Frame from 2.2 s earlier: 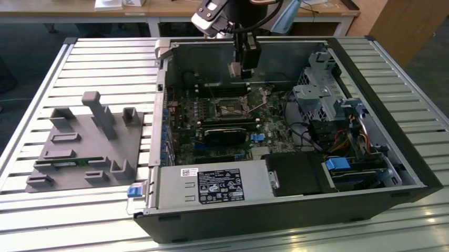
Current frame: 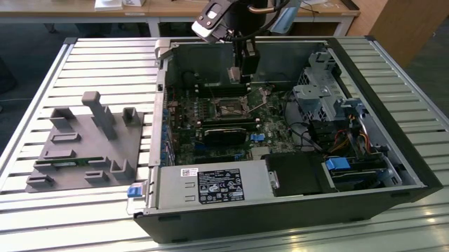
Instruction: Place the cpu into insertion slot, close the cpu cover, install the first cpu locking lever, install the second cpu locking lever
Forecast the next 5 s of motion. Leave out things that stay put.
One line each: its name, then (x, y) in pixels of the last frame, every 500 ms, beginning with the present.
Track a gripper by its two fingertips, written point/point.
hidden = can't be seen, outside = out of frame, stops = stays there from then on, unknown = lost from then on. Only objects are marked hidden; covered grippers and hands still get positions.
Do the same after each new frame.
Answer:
silver cpu chip: (239, 74) (239, 76) (238, 77) (238, 79) (237, 80) (237, 81) (237, 82) (237, 83) (236, 85) stops
gripper: (244, 82)/(240, 69) (244, 85)/(240, 71) (243, 86)/(239, 73) (243, 87)/(239, 74) (243, 88)/(239, 75) (243, 89)/(239, 75) (243, 90)/(239, 76) (242, 92)/(238, 78) (242, 93)/(238, 80) stops

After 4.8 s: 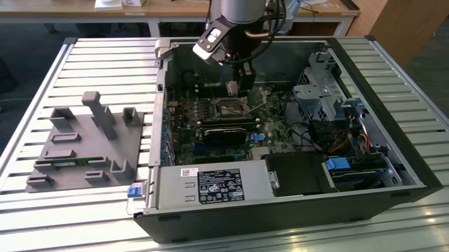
silver cpu chip: (236, 87) (235, 89) (235, 91) (234, 93) (234, 94) (234, 95) stops
gripper: (241, 96)/(238, 83) (241, 98)/(237, 85) (240, 100)/(237, 87) (240, 102)/(237, 89) (240, 103)/(237, 90) stops

